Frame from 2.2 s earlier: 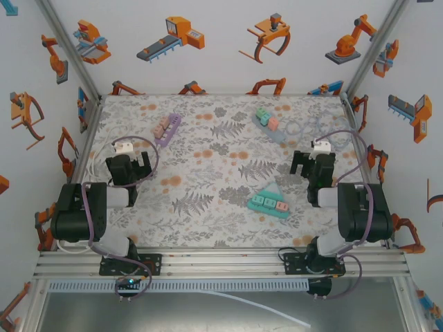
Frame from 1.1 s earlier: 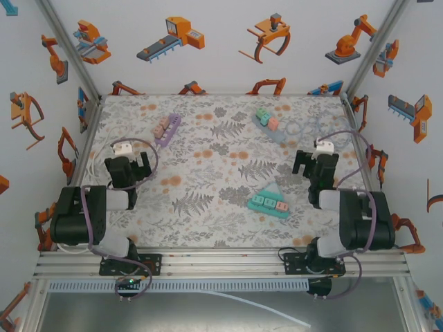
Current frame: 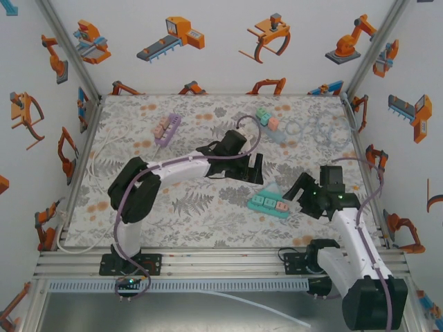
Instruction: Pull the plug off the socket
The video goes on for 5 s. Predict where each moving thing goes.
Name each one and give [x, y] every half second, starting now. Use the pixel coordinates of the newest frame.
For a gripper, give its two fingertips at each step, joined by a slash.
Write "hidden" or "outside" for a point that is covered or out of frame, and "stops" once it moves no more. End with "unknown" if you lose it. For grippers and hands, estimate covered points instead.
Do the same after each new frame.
teal triangular socket: [269, 201] [265, 202] [249, 201] [229, 199] [224, 199] stops
dusty pink cube plug: [282, 207] [275, 208] [260, 205] [242, 200] [237, 200] stops
teal cube plug: [270, 203] [263, 203] [248, 202] [229, 200] [224, 201] stops
teal cube plug: [258, 201] [252, 198] [236, 199] [217, 200] [212, 201] stops
robot's left gripper: [247, 169]/[265, 173] [256, 175]/[268, 178] [236, 185]/[247, 186] [216, 184]/[227, 184] [213, 182]/[224, 182] [215, 180]/[228, 181] [216, 184]/[228, 186] [215, 185]/[227, 187] [216, 186]/[226, 187] [216, 186]/[227, 188] [219, 186]/[230, 188]
robot's right gripper: [293, 188]/[306, 199] [280, 191]/[288, 198] [258, 188]/[265, 191] [236, 179]/[242, 181] [237, 172]/[247, 173] [244, 177]/[254, 164] [233, 200]/[234, 185] [229, 203]/[229, 194] stops

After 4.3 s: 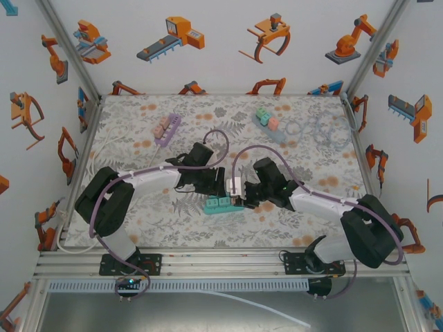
dusty pink cube plug: [236, 201] [237, 201] [238, 201] [240, 199] [245, 194] [250, 197] [256, 209] [261, 217] stops
robot's left gripper: [216, 186]/[226, 187] [218, 186]/[229, 188] [220, 186]/[230, 188] [220, 185]/[230, 187] [216, 182]/[227, 184] [216, 176]/[228, 183] [215, 190]/[230, 208] [209, 182]/[226, 199] [204, 179]/[223, 194] [192, 173]/[214, 184] [185, 171]/[206, 175]
robot's right gripper: [228, 203]/[228, 195] [229, 202]/[229, 194] [230, 205]/[230, 197] [228, 201]/[229, 193] [238, 180]/[244, 176] [259, 182]/[265, 183] [263, 202]/[268, 205] [264, 204]/[272, 209] [272, 202]/[283, 208] [261, 185]/[273, 180] [236, 201]/[239, 187]

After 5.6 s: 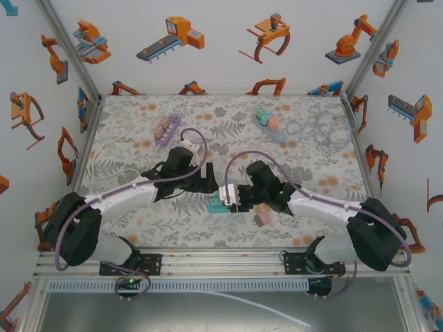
teal triangular socket: [228, 199] [226, 200] [225, 201] [226, 201] [227, 202] [232, 203] [226, 204] [218, 203] stops
teal cube plug: [228, 201] [227, 202] [226, 203] [226, 203] [228, 204] [231, 205] [227, 205] [219, 205] stops
teal cube plug: [217, 201] [214, 203] [213, 204] [215, 205] [216, 205] [219, 205] [215, 206] [208, 207] stops
robot's left gripper: [201, 175]/[217, 177] [210, 183]/[223, 185] [213, 185]/[223, 187] [215, 187]/[224, 189] [215, 187]/[224, 189] [213, 184]/[223, 186] [203, 185]/[215, 187] [208, 188]/[218, 189] [210, 188]/[219, 189] [209, 186]/[218, 187] [208, 184]/[217, 186]
robot's right gripper: [222, 208]/[221, 197] [218, 205]/[217, 197] [218, 206]/[217, 198] [218, 206]/[218, 198] [220, 208]/[219, 200] [223, 208]/[222, 200] [218, 209]/[217, 201] [212, 209]/[211, 200] [212, 206]/[211, 198] stops

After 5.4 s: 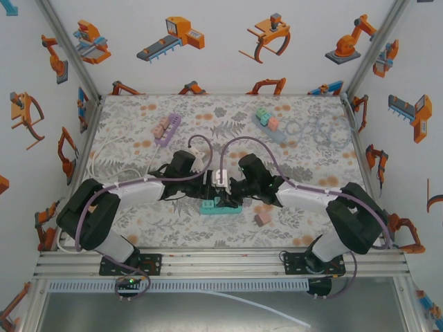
teal cube plug: [220, 202] [219, 201] [219, 199] [218, 198] [239, 184] [258, 188] [258, 204] stops
robot's left gripper: [207, 186]/[218, 188] [212, 186]/[221, 187] [211, 185]/[221, 186] [203, 183]/[214, 184] [195, 174]/[209, 176] [204, 182]/[218, 195] [200, 180]/[216, 193] [193, 181]/[211, 193] [177, 176]/[200, 184] [175, 173]/[197, 184] [191, 180]/[205, 202]
robot's right gripper: [211, 201]/[211, 193] [213, 204]/[213, 196] [211, 208]/[211, 199] [209, 198]/[210, 189] [240, 164]/[246, 161] [264, 173]/[269, 176] [261, 189]/[266, 192] [264, 187]/[273, 192] [266, 172]/[278, 172] [221, 166]/[234, 160] [213, 173]/[226, 169]

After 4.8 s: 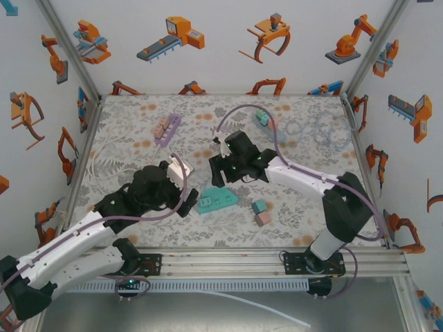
teal cube plug: [205, 202] [205, 202] hidden hidden hidden hidden hidden [200, 194] [212, 208] [238, 218] hidden
robot's left gripper: [181, 173]/[200, 192] [203, 183]/[213, 207] [210, 186]/[217, 205] [214, 192]/[217, 201] [212, 192]/[215, 200] [210, 191]/[213, 198] [208, 190]/[212, 197] [200, 183]/[206, 189] [211, 199]/[217, 199] [239, 210]/[245, 210] [245, 212]/[252, 211]
robot's right gripper: [211, 171]/[224, 165] [214, 177]/[226, 174] [213, 181]/[223, 178] [212, 182]/[223, 178] [210, 180]/[222, 176] [210, 180]/[222, 176] [210, 178]/[222, 175] [214, 175]/[227, 172] [251, 152]/[266, 153] [263, 156]/[278, 158] [266, 157]/[281, 159]

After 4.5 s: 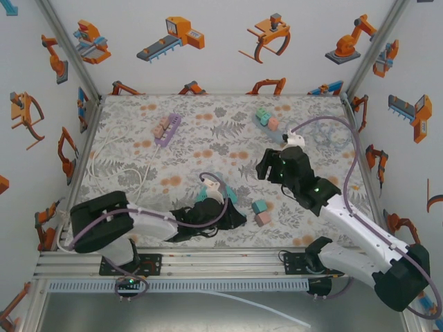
light blue power strip: [269, 129] [269, 129] [269, 129] [269, 129] [269, 129] [269, 129] [269, 129] [266, 132] [251, 148] [243, 168] [241, 175]
green cube plug: [261, 113] [261, 113] [261, 113] [261, 113] [261, 113] [261, 113] [261, 113] [260, 115] [241, 133] [230, 157] [228, 166]
slim turquoise plug: [266, 119] [266, 119] [266, 119] [266, 119] [266, 119] [266, 119] hidden [262, 123] [247, 139] [238, 160] [237, 169]
robot's left gripper: [238, 210]/[244, 210] [245, 212]/[252, 211] [240, 211]/[254, 207] [228, 208]/[250, 208] [231, 198]/[255, 212] [215, 184]/[236, 196] [193, 183]/[213, 191] stops
robot's right gripper: [263, 156]/[278, 158] [266, 157]/[281, 159] [268, 157]/[283, 160] [270, 156]/[286, 159] [267, 141]/[292, 140] [267, 118]/[290, 117] [263, 125]/[279, 123] [264, 128]/[274, 126] [247, 150]/[253, 145] [243, 169]/[246, 162] [241, 180]/[242, 168]

